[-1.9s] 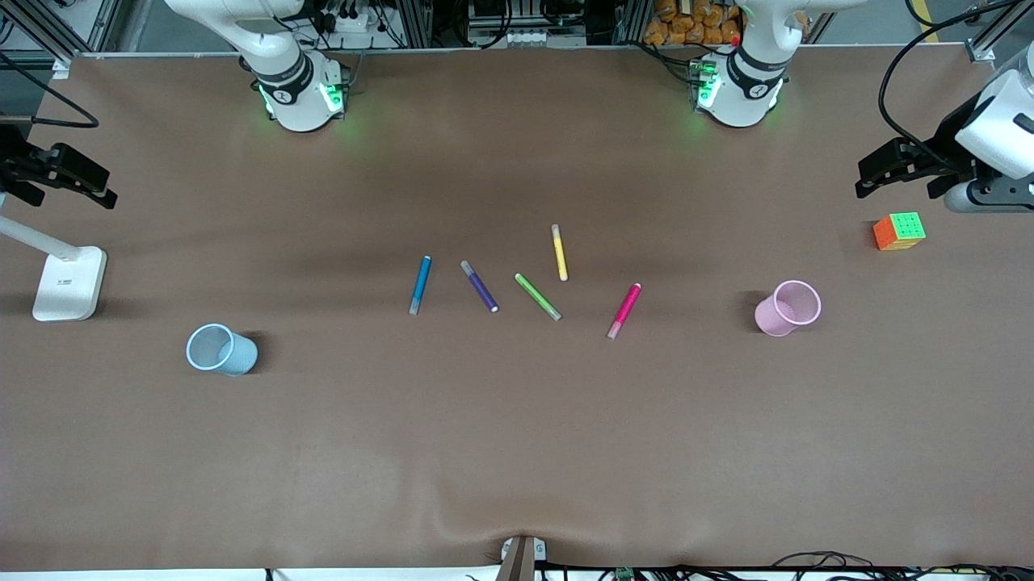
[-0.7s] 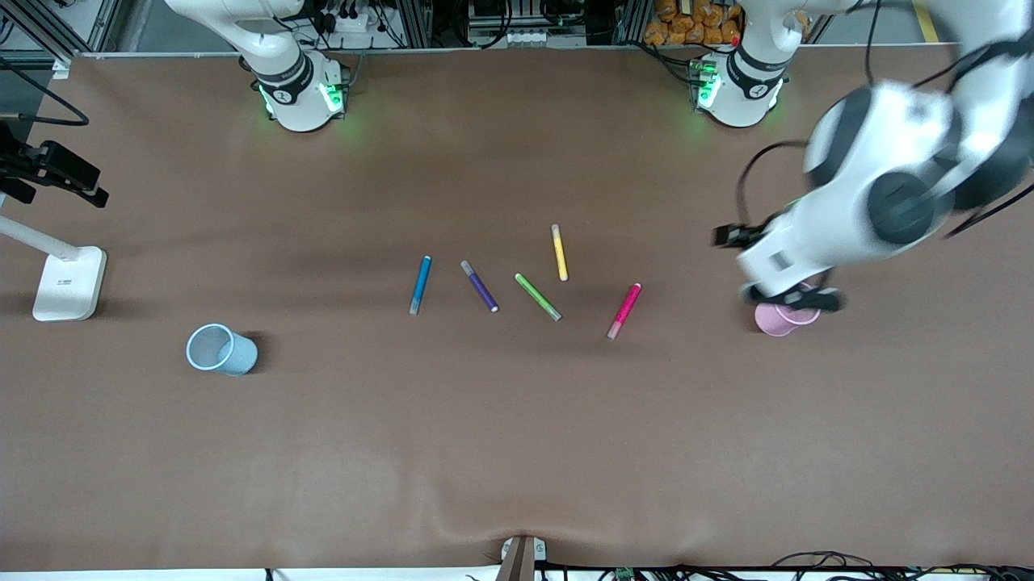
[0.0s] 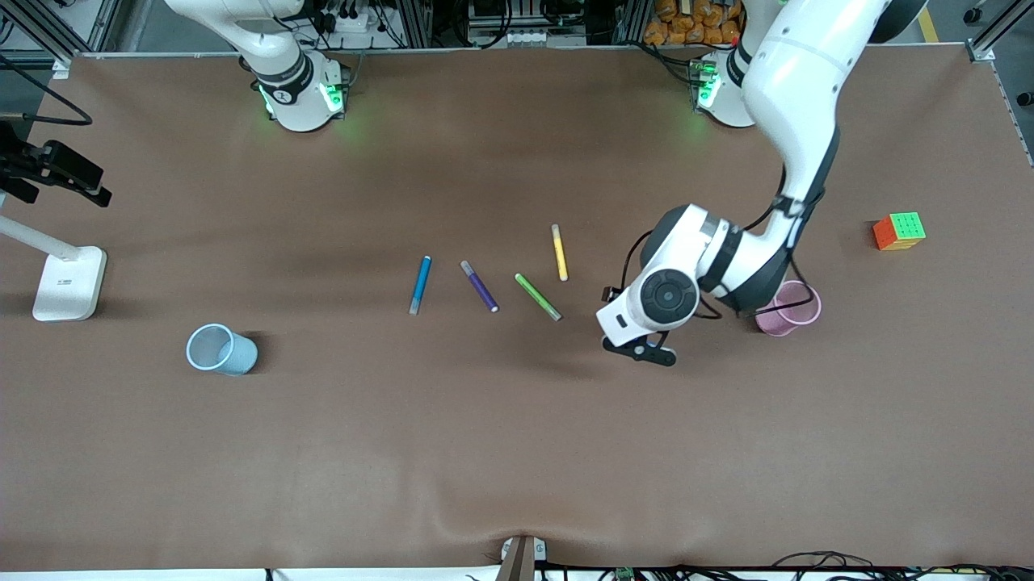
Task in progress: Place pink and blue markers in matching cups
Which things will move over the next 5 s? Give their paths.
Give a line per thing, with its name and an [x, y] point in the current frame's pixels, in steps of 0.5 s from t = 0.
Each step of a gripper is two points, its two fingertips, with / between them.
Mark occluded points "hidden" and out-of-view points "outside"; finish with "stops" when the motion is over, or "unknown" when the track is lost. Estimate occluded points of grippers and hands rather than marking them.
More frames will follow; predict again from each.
pink marker: hidden hidden hidden hidden hidden hidden hidden [801, 290] [821, 276] [827, 275] [824, 283]
robot's left gripper: [618, 300]/[662, 311] [601, 308]/[641, 321] [607, 314]/[635, 326] [617, 321]/[625, 324] [645, 348]/[654, 351] [728, 348]/[738, 351] [779, 320]/[791, 323] [796, 297]/[807, 303] [801, 275]/[810, 282] [826, 263]/[832, 272] [826, 268]/[830, 278]
robot's right gripper: [39, 198]/[106, 201] [56, 202]/[123, 204] [101, 221]/[166, 219] [171, 242]/[231, 234] [223, 258]/[278, 252] [304, 279]/[354, 279] [366, 281]/[411, 284] [382, 291]/[424, 295] [395, 299]/[436, 299] stops

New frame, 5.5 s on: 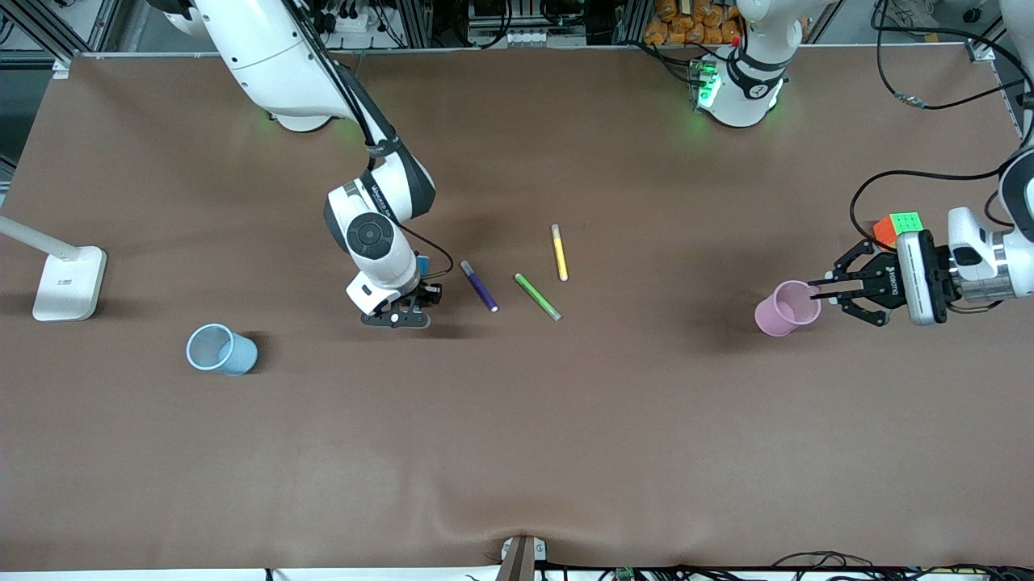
pink marker: [821, 290] [810, 294] [805, 293] [799, 297] [792, 304] stops
blue marker: [420, 284] [417, 285] [395, 295] [348, 317] [301, 340] [261, 356] [226, 364] [218, 359] [213, 351] stops
robot's left gripper: [808, 287]/[810, 297] [801, 292]/[802, 302] [806, 280]/[806, 290] [795, 285]/[794, 293] [795, 291]/[794, 302] [812, 281]/[811, 326] [820, 281]/[825, 335] [813, 278]/[833, 327] [789, 286]/[827, 319] [811, 303]/[862, 316] [800, 299]/[866, 299]
robot's right gripper: [409, 303]/[422, 304] [408, 305]/[419, 305] [394, 312]/[405, 312] [351, 346]/[362, 344] [303, 373]/[315, 368] [263, 385]/[274, 377] [232, 393]/[242, 382] [226, 381]/[233, 369] [220, 361]/[225, 348] [222, 354]/[225, 342] [223, 352]/[227, 340]

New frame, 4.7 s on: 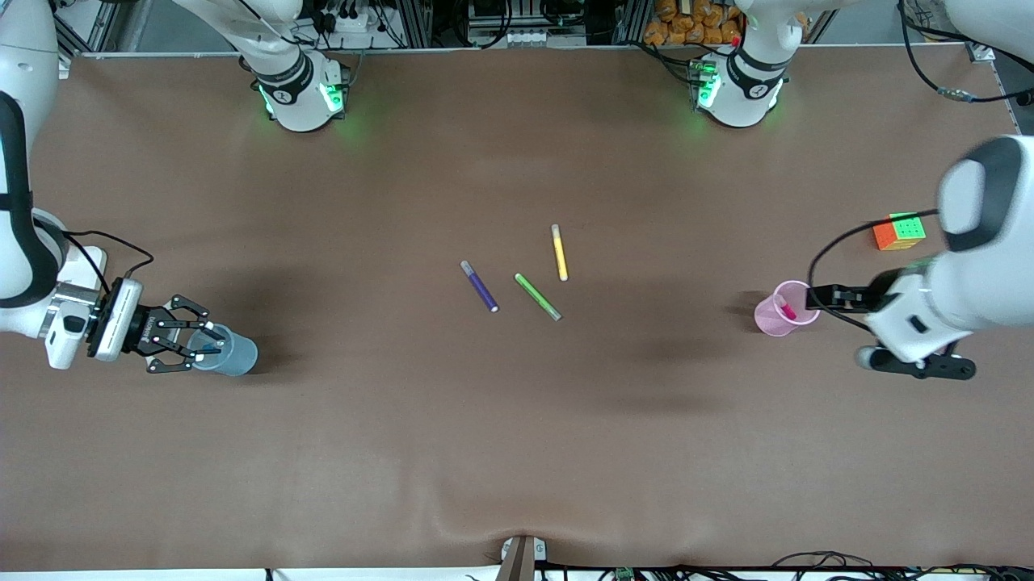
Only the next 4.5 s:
robot's left gripper: [811, 307]/[868, 313] [829, 291]/[899, 288] [890, 248]/[957, 240] [894, 212]/[964, 204] [905, 203]/[972, 195] [899, 190]/[967, 182] [894, 183]/[962, 176] [888, 176]/[954, 168] stops
robot's right gripper: [222, 352]/[226, 340] [223, 351]/[227, 339] [219, 364]/[230, 327] [214, 377]/[230, 328] [198, 372]/[220, 323] [163, 354]/[199, 309] [111, 315]/[164, 284] [90, 256]/[149, 248] [67, 218]/[128, 221] [61, 197]/[122, 203]

